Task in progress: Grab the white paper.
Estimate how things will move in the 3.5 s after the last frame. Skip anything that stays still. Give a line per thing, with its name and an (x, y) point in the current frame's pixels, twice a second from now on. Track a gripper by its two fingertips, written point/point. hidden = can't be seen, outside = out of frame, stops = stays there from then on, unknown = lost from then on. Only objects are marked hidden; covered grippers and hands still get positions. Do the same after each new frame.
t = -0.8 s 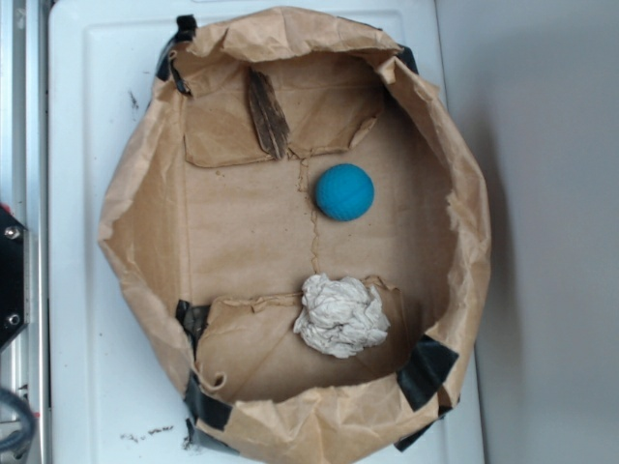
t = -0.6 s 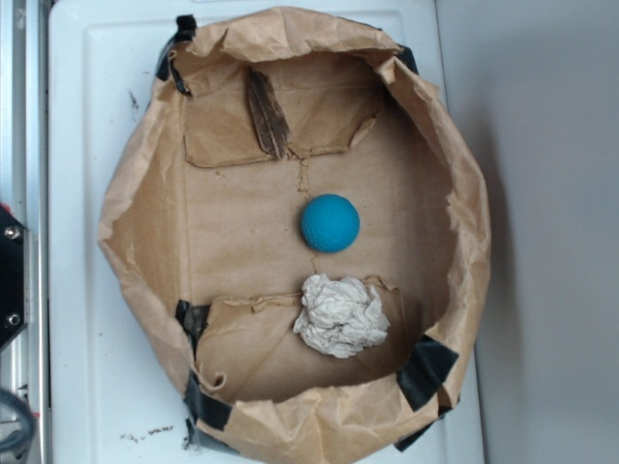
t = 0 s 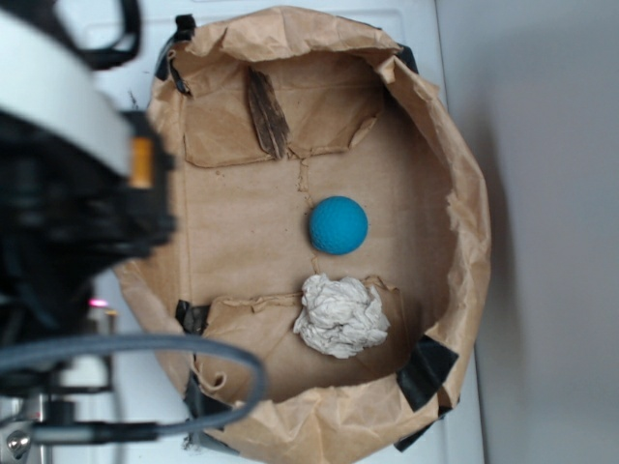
crumpled white paper: (341, 315) (341, 315) (341, 315) (341, 315) (341, 315) (356, 320) (370, 324) (406, 237)
black robot gripper: (131, 256)/(63, 358) (291, 256)/(214, 339) (318, 269)/(245, 341) (345, 282)/(276, 344) (372, 295)/(308, 346) (384, 300)/(324, 346) (397, 305)/(341, 346) (430, 211)/(370, 261)

